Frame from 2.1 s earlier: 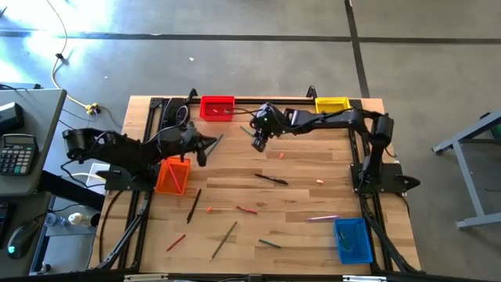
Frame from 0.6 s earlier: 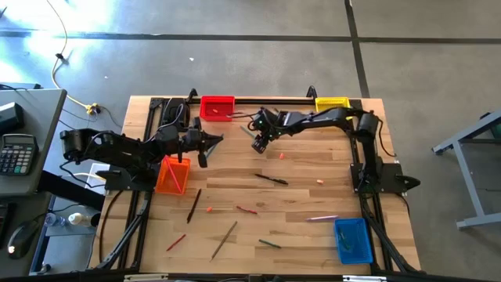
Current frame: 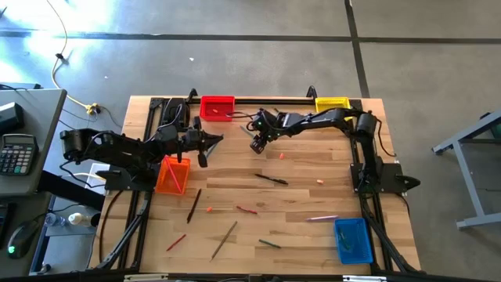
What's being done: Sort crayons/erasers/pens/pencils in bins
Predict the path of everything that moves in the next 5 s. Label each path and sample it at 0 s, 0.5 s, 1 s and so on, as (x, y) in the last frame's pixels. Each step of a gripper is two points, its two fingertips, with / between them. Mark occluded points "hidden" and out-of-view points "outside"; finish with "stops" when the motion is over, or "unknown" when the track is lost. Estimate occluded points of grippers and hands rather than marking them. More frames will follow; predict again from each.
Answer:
light green pen: (250, 133) (250, 133) (264, 128) (287, 121) hidden hidden hidden hidden hidden hidden hidden
robot's left gripper: (223, 138)/(223, 138) (224, 138)/(224, 138) (227, 132)/(227, 132) (229, 129)/(229, 129) (229, 130)/(229, 130) (229, 130)/(229, 130) (229, 131)/(229, 131) (229, 130)/(229, 130) (230, 133)/(230, 133) (229, 132)/(229, 132) (231, 127)/(231, 127)
robot's right gripper: (255, 142)/(259, 137) (258, 140)/(259, 139) (261, 139)/(262, 138) (295, 120)/(297, 119) (336, 105)/(337, 104) (337, 109)/(337, 108) (338, 111)/(340, 107) (338, 108)/(340, 104) (319, 107)/(319, 107) (299, 110)/(299, 110) (293, 113)/(293, 113)

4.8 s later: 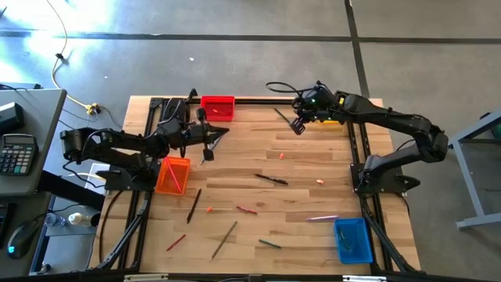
robot's left gripper: (229, 130)/(229, 130) (231, 127)/(231, 127) (232, 129)/(232, 129) (232, 131)/(232, 131) (232, 131)/(232, 131) (234, 139)/(234, 139) (235, 144)/(235, 144) (235, 145)/(235, 145) (235, 144)/(235, 144) (235, 147)/(235, 147) (242, 173)/(242, 174)
robot's right gripper: (294, 112)/(294, 112) (292, 116)/(292, 116) (274, 137)/(274, 137) (300, 169)/(300, 169) (318, 185)/(321, 177) (321, 185)/(324, 176) (319, 186)/(321, 177) (319, 188)/(322, 178) (319, 187)/(322, 179) (317, 185)/(317, 185) (284, 188)/(284, 188)

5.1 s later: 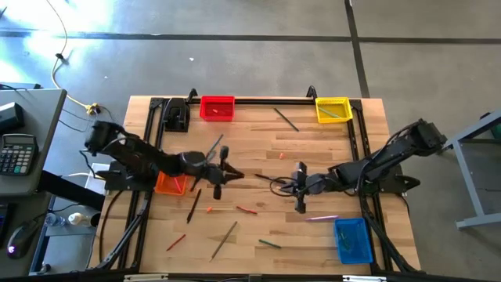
robot's left gripper: (245, 176)/(245, 177) (257, 190)/(256, 195) (257, 192)/(256, 195) (255, 196)/(255, 196) (253, 188)/(253, 188) (247, 165)/(247, 165) (226, 114)/(226, 114) (224, 107)/(224, 107) (219, 104)/(219, 104) (221, 105)/(221, 105) (218, 97)/(221, 101)
robot's right gripper: (279, 190)/(279, 190) (267, 194)/(267, 194) (255, 195)/(255, 195) (254, 195)/(254, 194) (256, 194)/(256, 185) (271, 187)/(271, 182) (274, 190)/(274, 189) stops

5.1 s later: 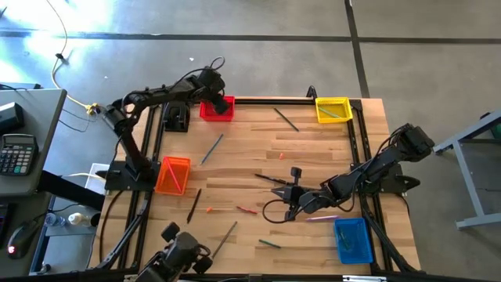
robot's left gripper: (218, 95)/(221, 98) (231, 104)/(231, 104) (232, 142)/(232, 142) (233, 156)/(233, 156) stops
robot's right gripper: (272, 191)/(272, 191) (271, 191)/(271, 190) (270, 194)/(270, 192) (299, 224)/(299, 216) (314, 224)/(315, 216) (314, 220)/(314, 214) (312, 213)/(312, 212) (307, 173)/(307, 172) (316, 120)/(316, 119) (327, 107)/(327, 107) (328, 108)/(329, 106)

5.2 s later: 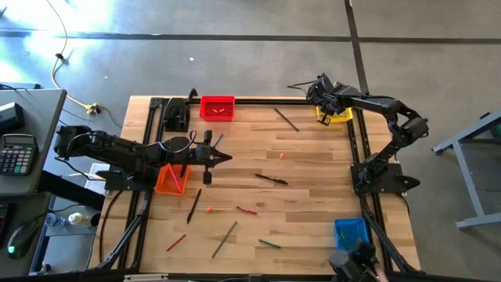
robot's left gripper: (232, 158)/(232, 158) (232, 158)/(232, 158) (232, 159)/(232, 159) (232, 160)/(232, 160) (232, 162)/(232, 162) (222, 183)/(222, 183) (200, 210)/(200, 210) (204, 228)/(204, 230) (222, 238)/(222, 248) stops
robot's right gripper: (329, 108)/(331, 104) (335, 111)/(337, 105) (313, 111)/(313, 111) (290, 116)/(290, 116) (287, 136)/(287, 136) (285, 153)/(285, 153) (285, 167)/(285, 167) stops

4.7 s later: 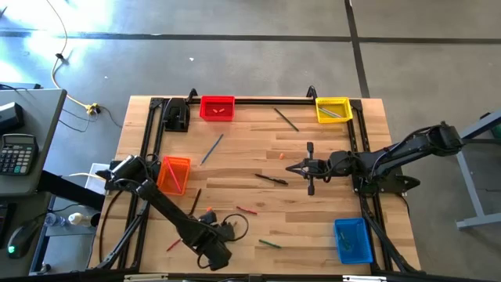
long olive pencil: (224, 240) (224, 240) hidden hidden hidden (207, 242) (212, 211) hidden (214, 209) (212, 208) (206, 204)
robot's left gripper: (221, 238)/(223, 246) (221, 238)/(223, 246) (211, 237)/(212, 242) (207, 241)/(207, 242) (206, 242)/(206, 242) (205, 243)/(205, 244) (211, 239)/(211, 239) (223, 210)/(224, 216) (226, 201)/(227, 206) (222, 202)/(223, 206) (222, 203)/(222, 203)

